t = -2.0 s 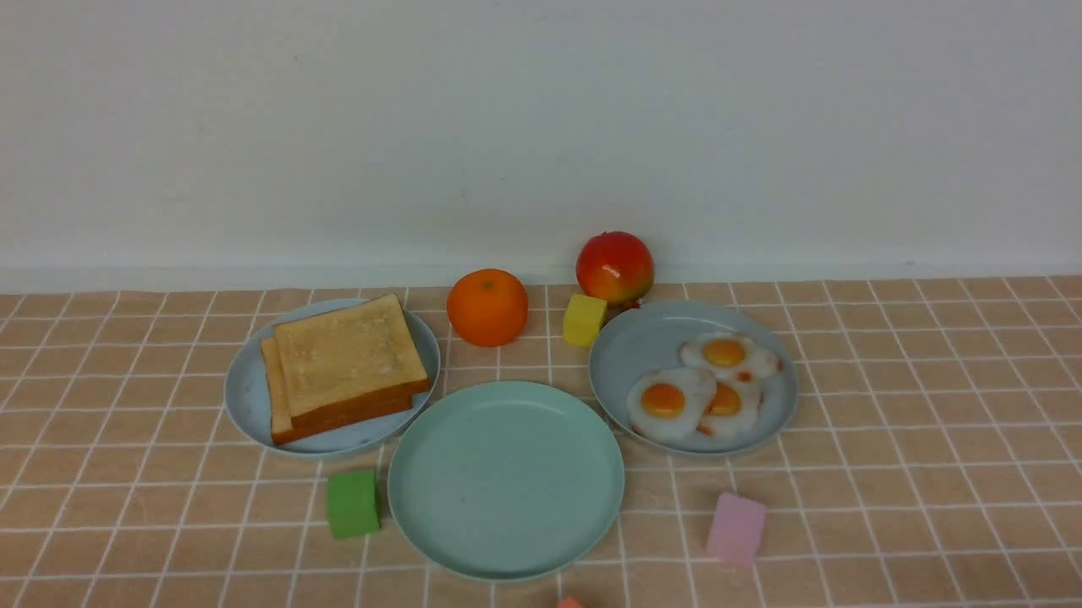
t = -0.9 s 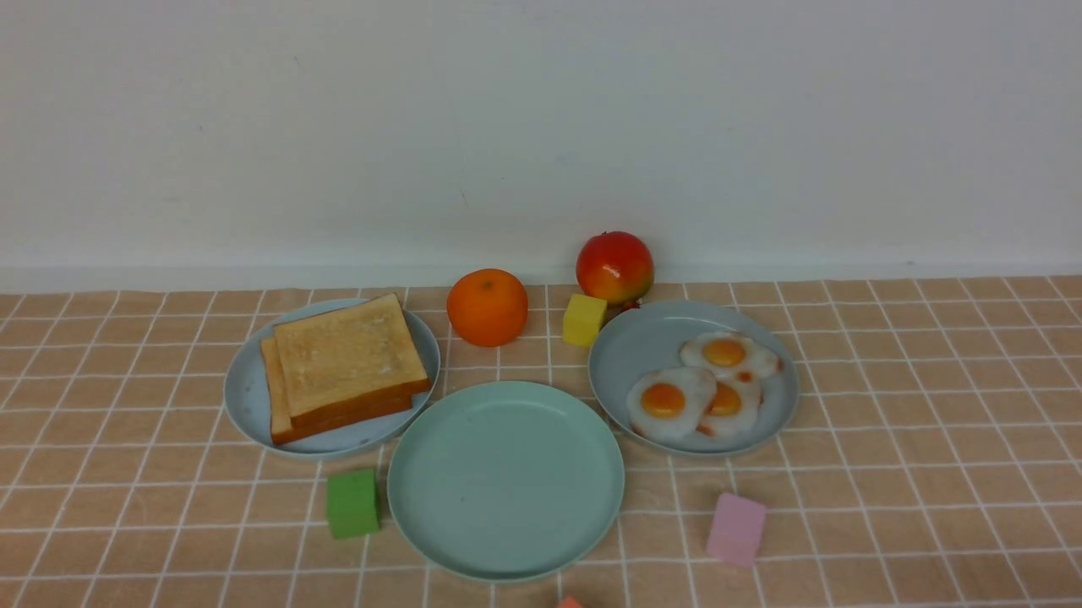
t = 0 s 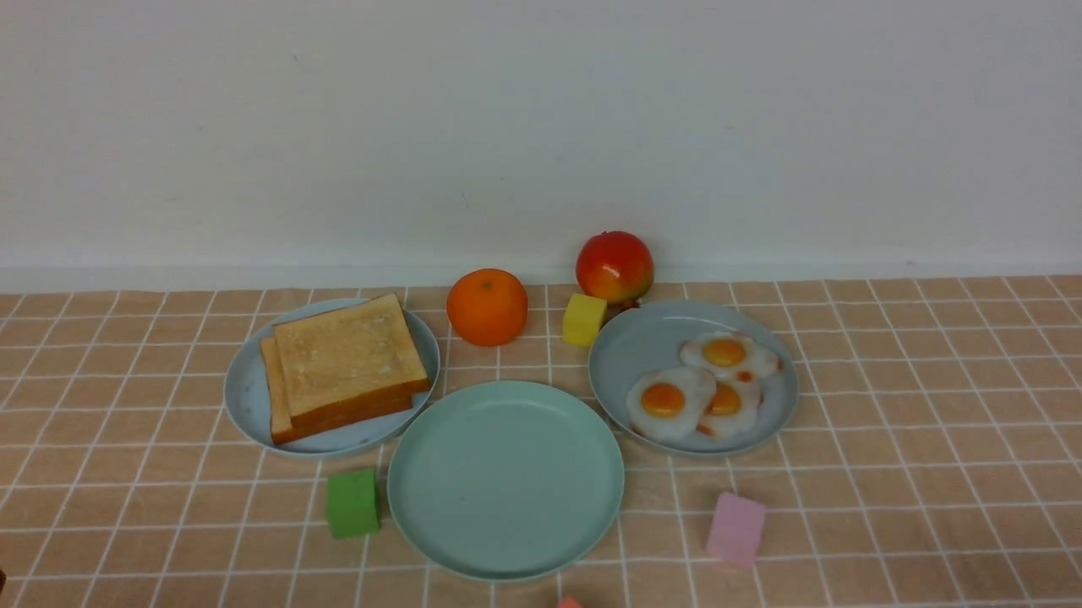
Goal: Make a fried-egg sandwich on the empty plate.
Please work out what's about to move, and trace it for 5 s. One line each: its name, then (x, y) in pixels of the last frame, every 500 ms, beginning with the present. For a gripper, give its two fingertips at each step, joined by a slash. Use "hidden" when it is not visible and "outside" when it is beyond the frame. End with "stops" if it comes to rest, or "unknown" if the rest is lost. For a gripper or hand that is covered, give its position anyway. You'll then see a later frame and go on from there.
toast slice: (350, 360) (350, 360) (350, 360) (350, 360) (350, 360) (350, 360) (354, 360) (341, 290) (400, 336) (494, 462) (499, 476)
robot's left gripper: outside outside outside (114, 358)/(150, 334) (260, 351)/(289, 334) (273, 384)/(300, 371) (289, 393)/(315, 379) (283, 336)/(284, 335) (351, 324)/(352, 324) (431, 453)/(439, 451) (401, 434)/(453, 423)
robot's right gripper: outside outside outside (1053, 290)/outside (800, 402)/(831, 405) (786, 431)/(817, 431) (784, 412)/(814, 413) (785, 425)/(816, 425) (784, 423)/(814, 424) (784, 424)/(814, 424) (791, 383)/(824, 383)

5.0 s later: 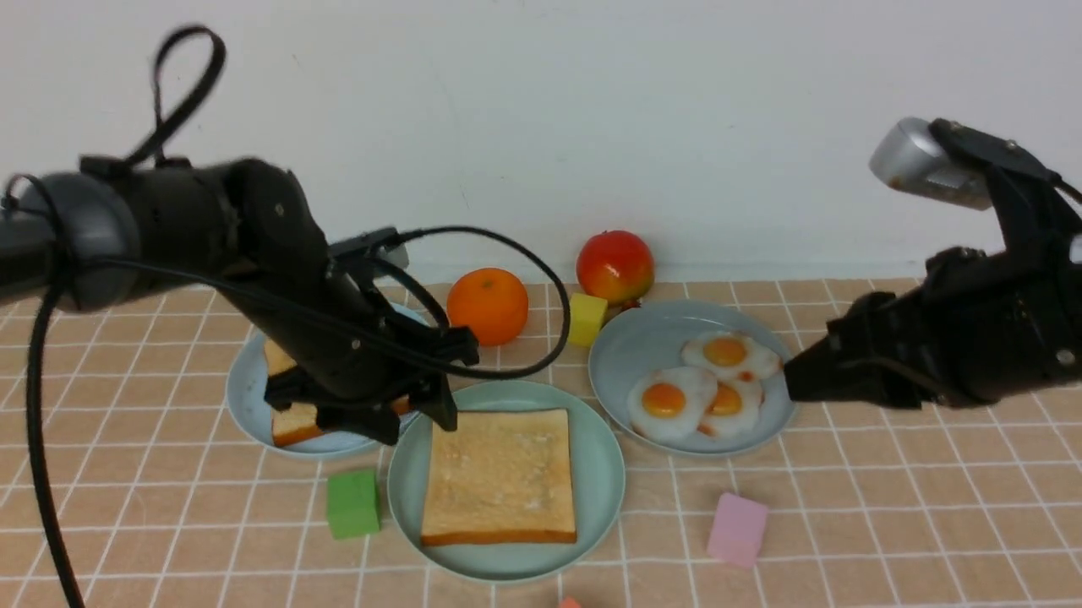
fried egg: (670, 404) (670, 404) (670, 404) (670, 404) (671, 380) (674, 341) (677, 302) (579, 339) (507, 431) (492, 448) (492, 448)
robot's left gripper: (401, 434)/(453, 423) (392, 328)/(401, 328) (375, 457)/(375, 457) (376, 453)/(376, 453) (376, 449)/(376, 449) (376, 448)/(377, 448) (374, 455)/(375, 456) (373, 456)/(376, 457) (370, 466)/(375, 469) (350, 371)/(358, 372) (246, 354)/(260, 347)
robot's right gripper: (791, 383)/(824, 383) (784, 369)/(826, 385) (728, 326)/(767, 331) (712, 340)/(754, 364) (685, 394)/(724, 418) (700, 412)/(711, 418) (713, 334)/(725, 339) (535, 364)/(546, 364) (496, 416)/(520, 416) (636, 277)/(673, 274) (820, 217)/(820, 217)

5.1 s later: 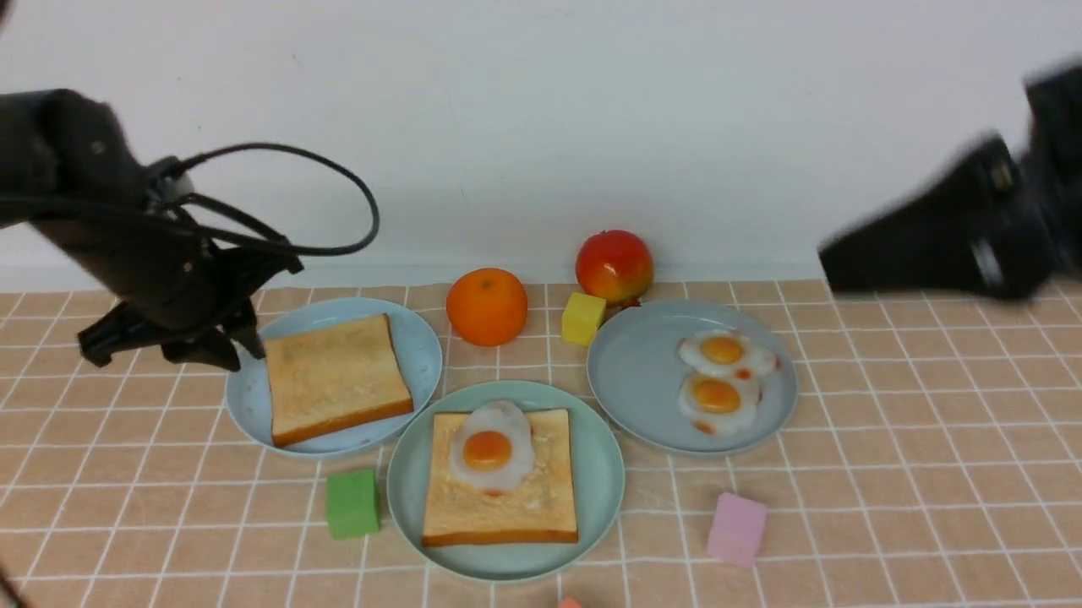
toast slice: (338, 380) (338, 380) (397, 404) (456, 428) (503, 447) stops
robot's left gripper: (240, 356)/(260, 347) (260, 407)/(305, 393) (266, 348)/(268, 348) (447, 386)/(449, 386) (440, 448)/(450, 446) (404, 474)/(451, 463) (350, 446)/(352, 446) outside outside outside outside
robot's right gripper: (833, 257)/(833, 257) (868, 393)/(869, 392) (871, 418)/(872, 416) (866, 419)/(868, 415) (867, 427)/(870, 421) (929, 443)/(936, 437) outside outside outside outside outside

